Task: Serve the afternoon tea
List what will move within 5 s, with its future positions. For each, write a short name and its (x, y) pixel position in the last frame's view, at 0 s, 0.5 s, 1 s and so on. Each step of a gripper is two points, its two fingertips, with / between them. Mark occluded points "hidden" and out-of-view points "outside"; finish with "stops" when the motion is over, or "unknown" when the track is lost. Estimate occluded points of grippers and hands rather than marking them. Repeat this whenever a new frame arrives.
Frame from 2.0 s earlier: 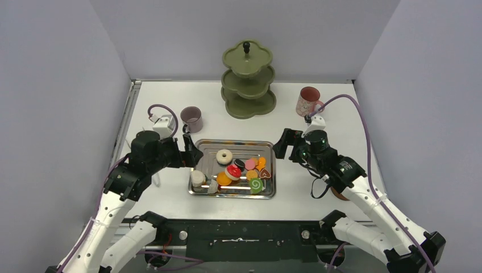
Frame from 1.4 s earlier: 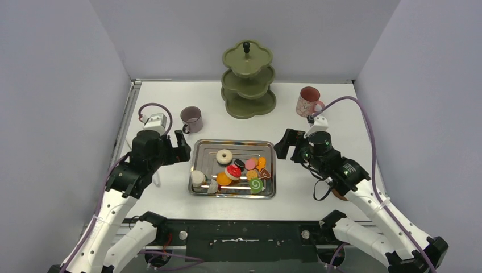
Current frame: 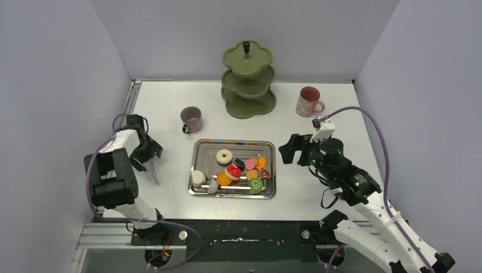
metal serving tongs: (149, 161) (160, 152) (159, 151) (159, 151) (158, 145) (156, 134) (167, 139) (187, 149) (201, 158) (207, 163) (208, 163)
robot's left gripper: (147, 170)/(159, 159) (160, 158)/(172, 150) (154, 158)/(167, 148) (155, 155)/(165, 147) (157, 154)/(167, 147) (155, 147)/(165, 142) (162, 143)/(174, 141) (189, 153)/(199, 155) (200, 163)/(210, 167) (205, 163)/(215, 168) (205, 165)/(215, 169)
robot's right gripper: (281, 148)/(302, 146) (284, 145)/(306, 142) (284, 143)/(305, 139) (283, 143)/(304, 139) (284, 145)/(305, 141) (284, 147)/(305, 144) (289, 147)/(311, 145) (296, 150)/(319, 150) stops

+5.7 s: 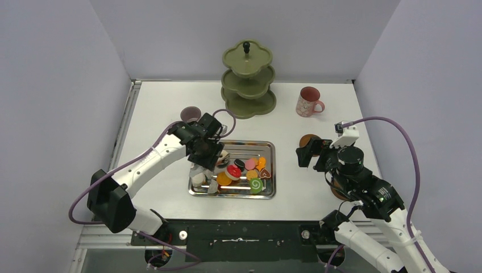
metal serving tongs: (209, 164) (209, 149) (216, 113) (235, 76) (248, 64) (253, 73) (254, 75) (253, 77) (240, 90) (210, 134) (197, 163)
white donut: (222, 156) (224, 135) (231, 89) (248, 47) (259, 38) (262, 53) hidden hidden (259, 54) stops
robot's left gripper: (204, 166)/(213, 170) (203, 155)/(212, 158) (212, 111)/(221, 114) (233, 73)/(243, 76) (244, 67)/(253, 69) (247, 74)/(256, 77) (247, 73)/(258, 79) (250, 77)/(261, 82) (232, 89)/(244, 94) (203, 136)/(214, 141) (193, 167)/(203, 171)

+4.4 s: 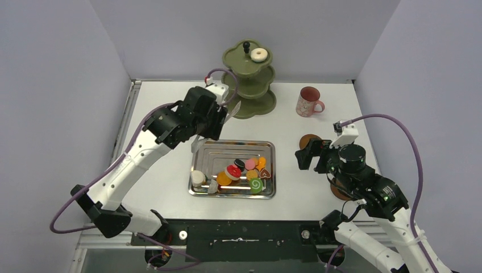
metal serving tongs: (214, 127) (197, 159) (197, 176) (196, 185) (195, 190) (195, 191) (196, 186) (198, 170) (201, 148) (207, 93) (216, 67)
brown and white cake slice: (214, 186) (214, 186) (214, 186) (213, 186) (213, 186) (213, 187) (213, 178) (216, 155) (218, 126) (217, 69) (225, 44)
robot's left gripper: (209, 125)/(220, 130) (192, 160)/(203, 164) (192, 178)/(203, 182) (193, 191)/(202, 194) (193, 196)/(200, 199) (193, 196)/(199, 198) (193, 197)/(198, 198) (191, 190)/(197, 192) (204, 150)/(210, 151) (209, 93)/(215, 92) (217, 71)/(222, 70)

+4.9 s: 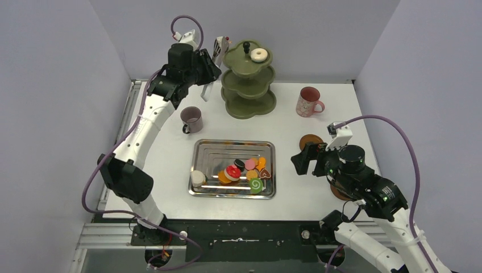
metal serving tongs: (214, 68) (226, 65) (225, 64) (222, 63) (210, 73) (196, 99) (202, 135) (216, 158) (227, 164) stops
brown and white cake slice: (223, 44) (237, 45) (238, 51) stops
robot's left gripper: (215, 72)/(220, 71) (227, 69)/(232, 67) (226, 70)/(233, 68) (224, 65)/(231, 63) (209, 75)/(217, 74) (191, 100)/(199, 100) (200, 144)/(208, 146) (214, 161)/(222, 165) (222, 168)/(230, 173) stops
robot's right gripper: (293, 158)/(315, 155) (292, 156)/(314, 153) (291, 154)/(313, 151) (291, 154)/(313, 151) (292, 156)/(315, 153) (293, 157)/(315, 153) (293, 160)/(316, 157) (296, 160)/(319, 158) (298, 160)/(322, 157) stops

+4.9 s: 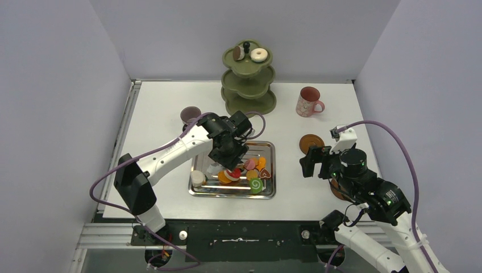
metal serving tongs: (228, 163) (227, 164) (219, 153) (211, 142) (206, 126) (222, 94) (234, 83) (234, 81) (232, 82) (226, 90) (217, 116)
black sandwich cookie: (239, 164) (238, 162) (230, 145) (222, 127) (216, 105) (234, 69) (244, 61) (245, 64) (245, 66) stops
robot's left gripper: (222, 166)/(231, 172) (223, 168)/(229, 173) (222, 168)/(229, 172) (215, 157)/(222, 160) (202, 127)/(210, 129) (220, 94)/(228, 96) (231, 86)/(239, 87) (231, 83)/(240, 85) (229, 84)/(238, 86) (222, 91)/(232, 93) (214, 117)/(222, 120)

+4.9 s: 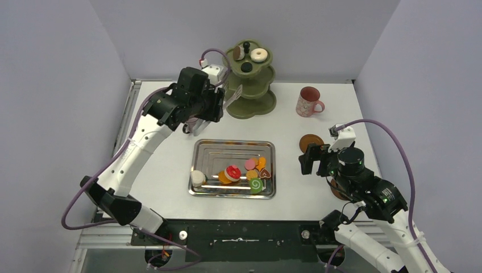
metal serving tongs: (215, 109) (227, 153) (228, 166) (230, 169) (231, 170) (229, 165) (221, 154) (217, 150) (226, 163) (229, 170) (229, 169)
pink round cookie: (251, 164) (251, 164) (251, 164) (251, 163) (251, 162) (248, 154) (237, 138) (233, 132) (243, 149) (246, 158) (246, 158)
robot's left gripper: (214, 111)/(223, 114) (223, 154)/(231, 158) (227, 166)/(234, 171) (231, 171)/(239, 176) (232, 173)/(238, 178) (230, 168)/(236, 172) (221, 159)/(228, 162) (215, 145)/(222, 147) (226, 168)/(232, 171) (227, 172)/(234, 176) (227, 173)/(234, 176)

